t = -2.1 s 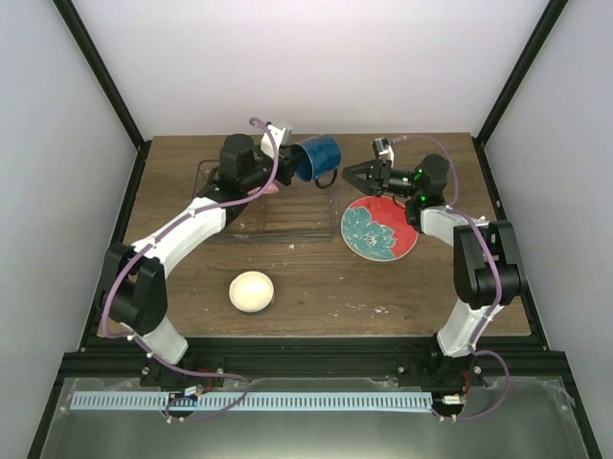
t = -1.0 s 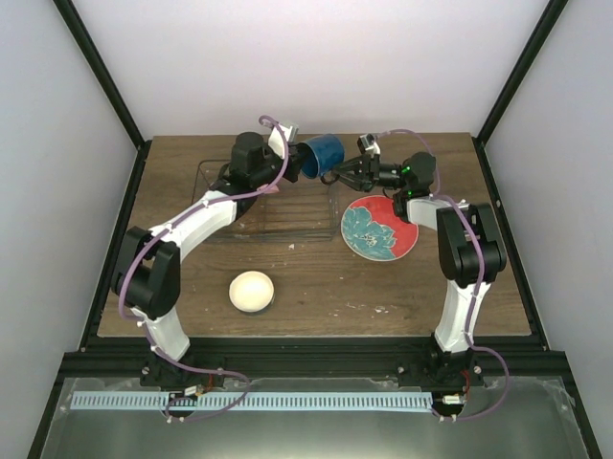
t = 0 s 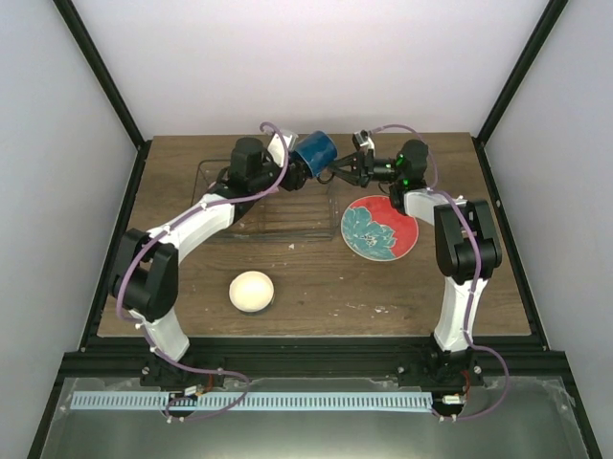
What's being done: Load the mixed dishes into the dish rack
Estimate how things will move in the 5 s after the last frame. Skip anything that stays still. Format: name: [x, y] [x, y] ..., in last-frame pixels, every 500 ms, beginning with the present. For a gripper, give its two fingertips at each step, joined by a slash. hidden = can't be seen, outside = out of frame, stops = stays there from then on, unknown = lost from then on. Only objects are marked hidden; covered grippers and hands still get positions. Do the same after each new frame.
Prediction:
dark blue mug: [315, 155] [319, 151] [321, 160] [319, 170] [316, 180] [313, 190] [309, 188] stops
robot's left gripper: [300, 156]/[316, 164] [281, 159]/[309, 174] [227, 145]/[262, 156] [218, 143]/[255, 155] [213, 152]/[250, 164] [212, 153]/[249, 164] [212, 154]/[250, 166] [213, 164]/[250, 176] [215, 173]/[251, 186] [211, 226]/[246, 236] [219, 264]/[255, 267]
robot's right gripper: [329, 167]/[329, 169] [331, 163]/[331, 164] [336, 165]/[337, 166] [311, 186]/[314, 186] [313, 197]/[318, 196] [319, 199]/[323, 199] [315, 196]/[319, 195] [312, 198]/[325, 195] [312, 202]/[329, 197] [316, 196]/[335, 191] [312, 180]/[332, 175]

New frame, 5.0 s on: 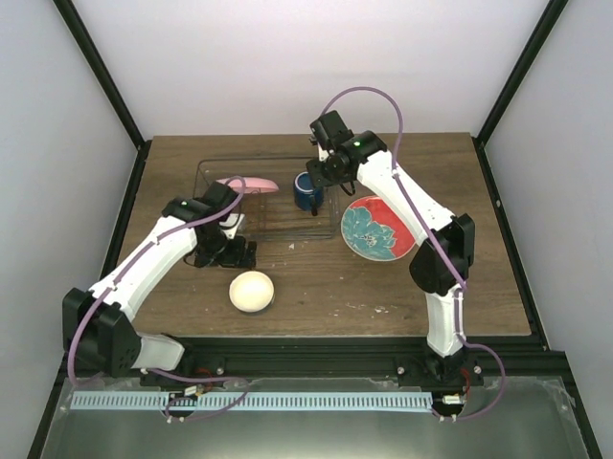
teal bowl with cream interior: [252, 292] [252, 292] [253, 292] [257, 290] [265, 273] [274, 257] [278, 214] [287, 197] [295, 192] [301, 189] [302, 189]
robot's left gripper: [219, 264]/[255, 267] [226, 281]/[261, 281] [232, 293]/[262, 292] [238, 301]/[250, 301] [249, 293]/[252, 293] [260, 260]/[263, 261] [264, 219]/[267, 219] [275, 201]/[277, 201] [286, 196]/[289, 196] stops
robot's right gripper: [312, 180]/[332, 175] [315, 181]/[335, 175] [321, 183]/[340, 177] [326, 187]/[346, 181] [326, 188]/[346, 182] [330, 184]/[354, 181] [314, 186]/[335, 184] [309, 186]/[324, 184] [302, 190]/[315, 189] stops

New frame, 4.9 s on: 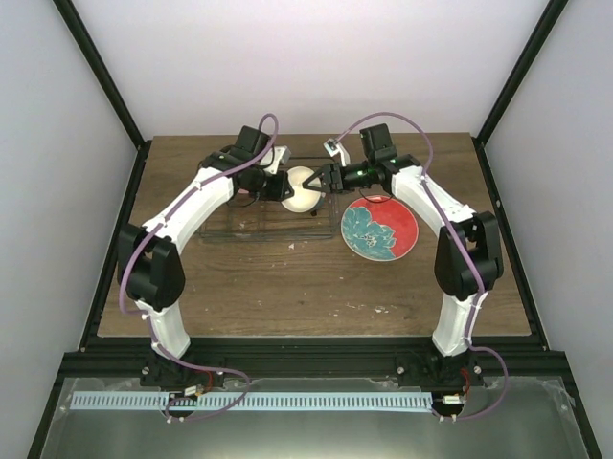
teal bowl with cream interior: [302, 189] [301, 186] [301, 185] [307, 182] [308, 189] [309, 195] [308, 202] [308, 207] [308, 212] [305, 212] [301, 213]
robot's left gripper: [290, 194]/[293, 194] [289, 187]/[296, 187] [265, 190]/[293, 190] [232, 186]/[266, 188] [230, 206]/[262, 206] [225, 202]/[256, 201] [227, 185]/[257, 185] stops
robot's right gripper: [303, 187]/[312, 188] [302, 183]/[312, 183] [301, 184]/[313, 184] [308, 177]/[323, 175] [316, 180]/[335, 177] [302, 184]/[324, 177] [297, 201]/[318, 191] [303, 206]/[322, 193] [308, 211]/[323, 196] [305, 211]/[321, 195] [296, 219]/[319, 194]

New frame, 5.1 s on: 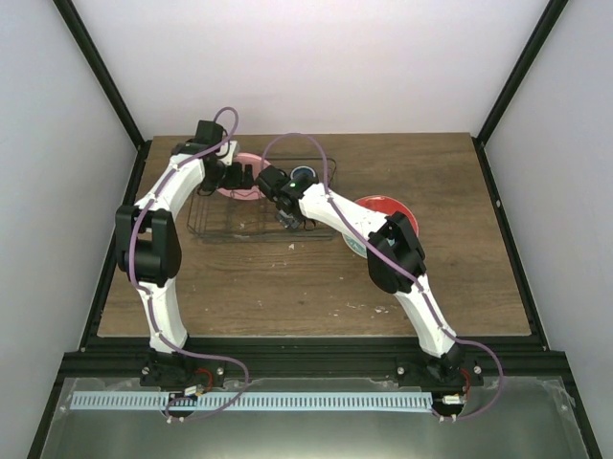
teal bowl with cream interior: [301, 213] [300, 218] [299, 221] stops
robot's left gripper: [223, 185]/[253, 183] [223, 185]/[253, 183] [223, 186]/[253, 185] [223, 185]/[253, 184] [223, 189]/[253, 187] [234, 188]/[265, 190] [257, 183]/[286, 190] [294, 165]/[320, 175] stops
robot's right gripper: [295, 219]/[318, 195] [290, 224]/[314, 200] [284, 230]/[308, 205] [282, 234]/[306, 209] [300, 203]/[331, 185] [346, 174]/[380, 170] [382, 191]/[410, 196] [401, 216]/[422, 224] [412, 227]/[428, 236] [405, 235]/[417, 244] [403, 236]/[407, 240]

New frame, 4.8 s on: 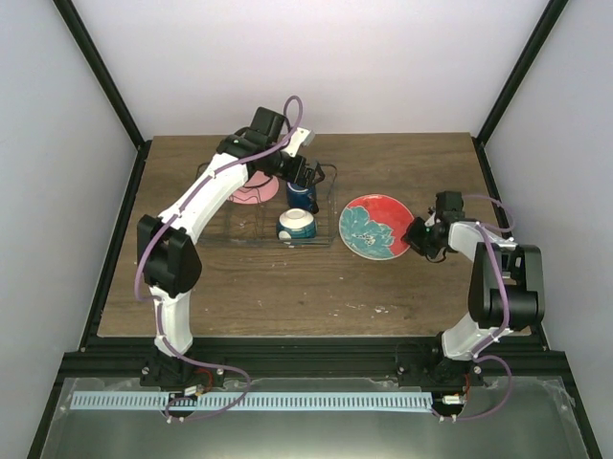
red plate with teal flower: [377, 227] [376, 224] [378, 223] [382, 219] [391, 216] [402, 200] [385, 182] [354, 176] [335, 171] [331, 173] [319, 174]
robot's left gripper: [296, 167]/[323, 178] [296, 167]/[322, 178] [296, 167]/[322, 178] [294, 166]/[321, 175] [295, 167]/[320, 174] [304, 176]/[324, 178] [304, 174]/[321, 175] [307, 174]/[322, 174] [311, 175]/[316, 175] [311, 175]/[313, 175] [302, 174]/[305, 175]
robot's right gripper: [404, 239]/[409, 243] [406, 232]/[410, 235] [408, 229]/[412, 231] [412, 222]/[413, 223] [421, 223]/[422, 225] [432, 208]/[432, 210] [421, 187]/[421, 188] [387, 181]/[387, 182] [364, 172]/[364, 172] [363, 173]/[363, 173] [355, 177]/[356, 179]

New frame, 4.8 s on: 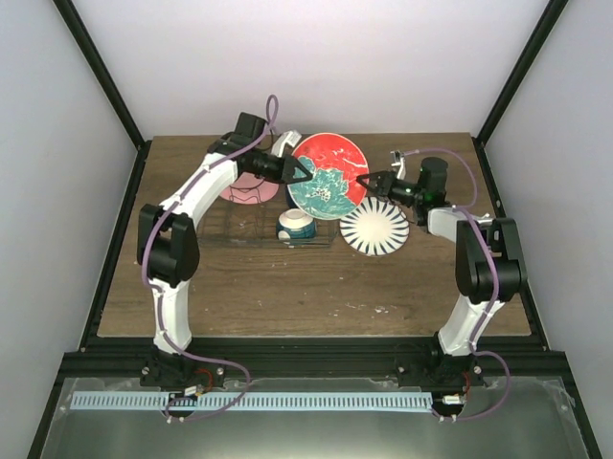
red plate with teal flower: [328, 176] [303, 169] [275, 163] [242, 182] [233, 202] [232, 204] [236, 203] [238, 200] [232, 196] [226, 197] [226, 202]
robot's left gripper: [307, 177]/[309, 176] [286, 168]/[289, 169] [254, 157]/[258, 159] [232, 177]/[235, 181] [234, 185]/[235, 190] [236, 184]/[236, 189] [243, 188]/[243, 193] [245, 185]/[246, 189] [235, 181]/[235, 186] [232, 189]/[231, 193] [227, 193]/[226, 197]
robot's right gripper: [357, 178]/[359, 180] [353, 171]/[356, 174] [348, 173]/[356, 182] [347, 169]/[356, 178] [346, 170]/[355, 180] [346, 170]/[356, 180] [347, 172]/[356, 182] stops

